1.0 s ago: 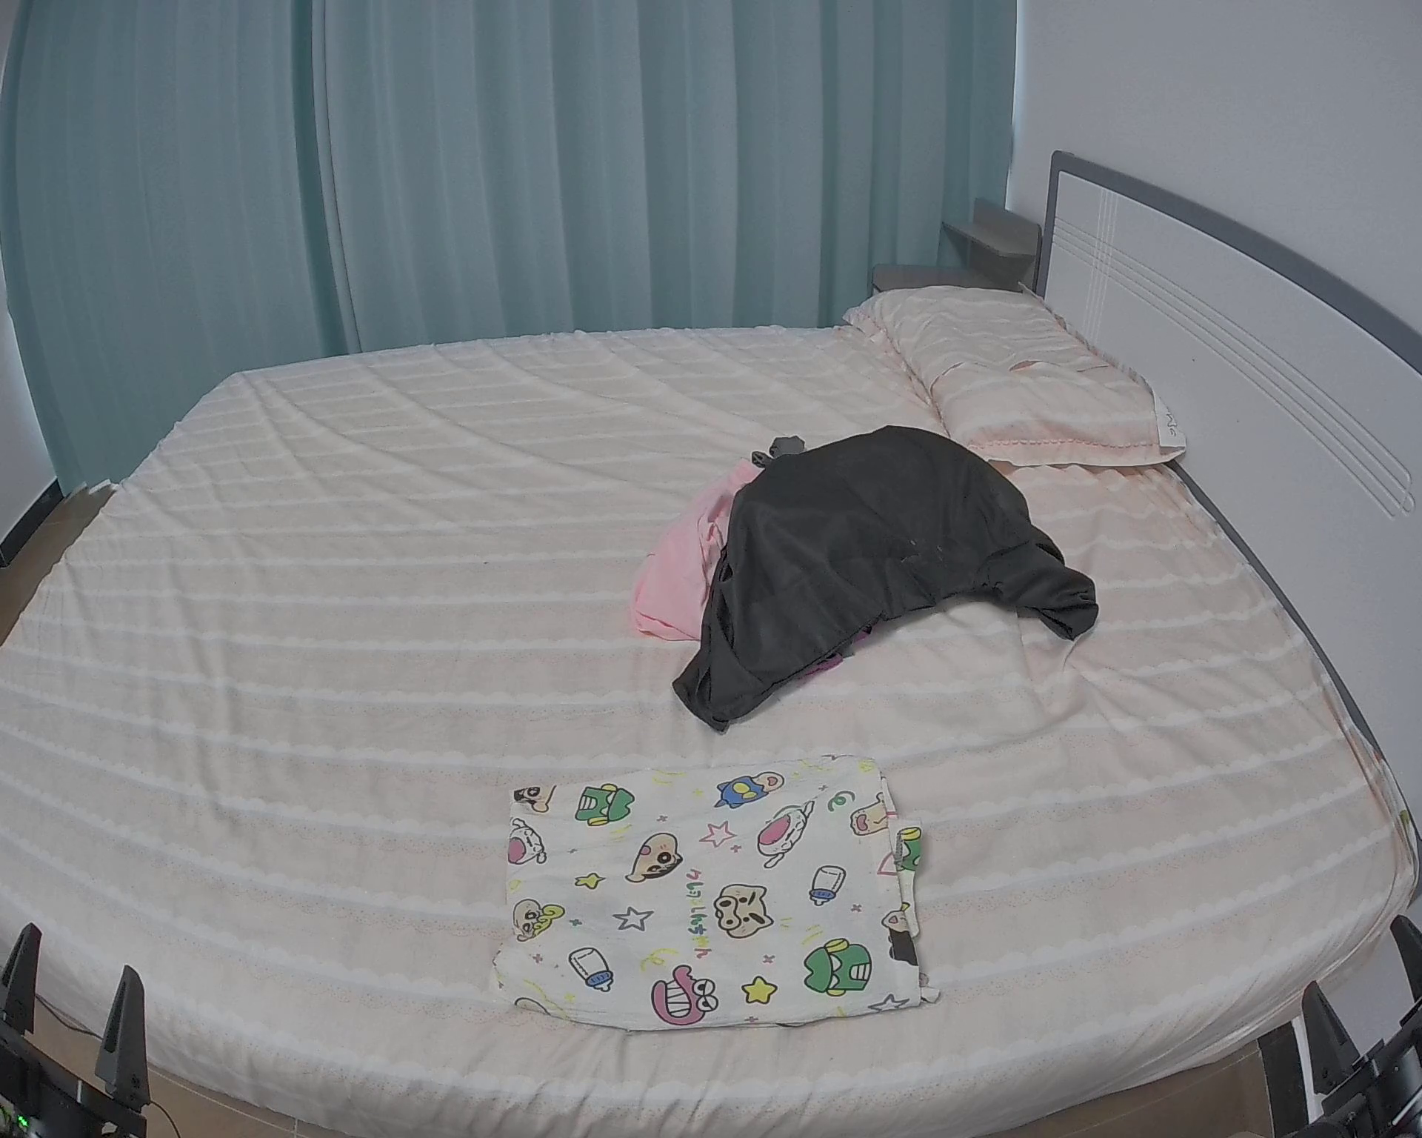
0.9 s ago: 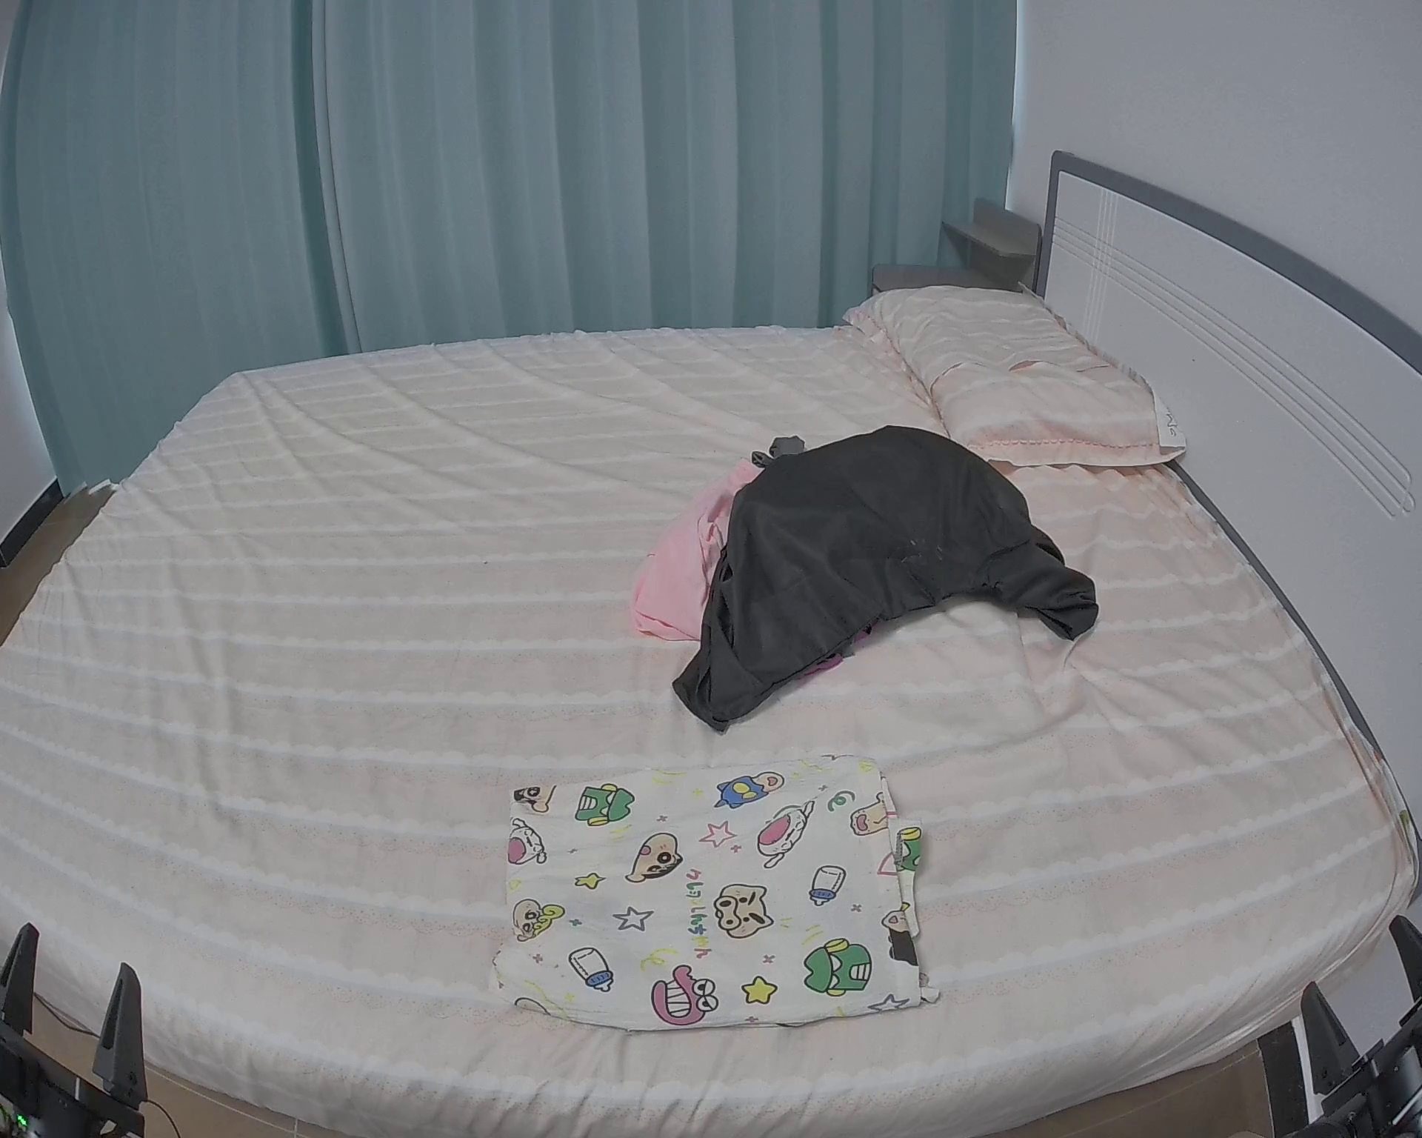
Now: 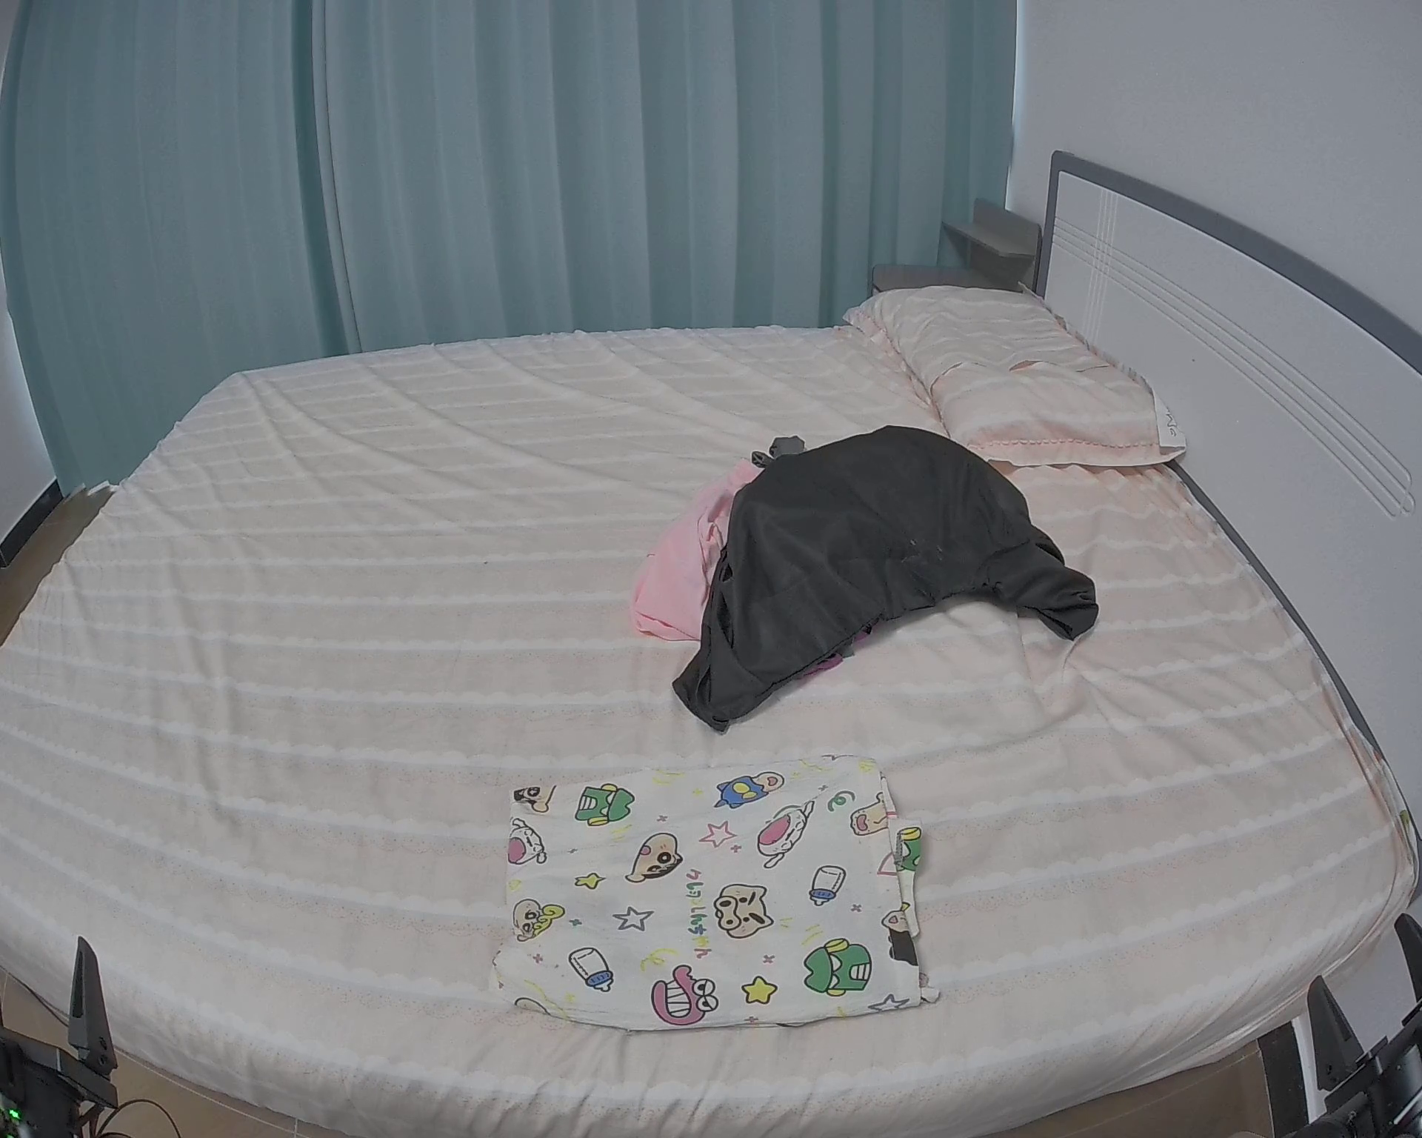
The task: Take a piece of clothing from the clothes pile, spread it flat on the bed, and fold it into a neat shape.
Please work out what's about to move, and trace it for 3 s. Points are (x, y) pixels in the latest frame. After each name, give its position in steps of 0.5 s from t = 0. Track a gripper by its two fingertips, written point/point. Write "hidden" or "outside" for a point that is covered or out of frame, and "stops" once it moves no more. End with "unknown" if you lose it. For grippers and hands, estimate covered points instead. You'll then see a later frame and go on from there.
robot's left gripper: outside/(83, 942) (35, 927)/(132, 971) (66, 939)/(168, 1002) (73, 941)/(175, 1009) (80, 943)/(186, 1019) (43, 933)/(142, 979) (68, 936)/(184, 1016)

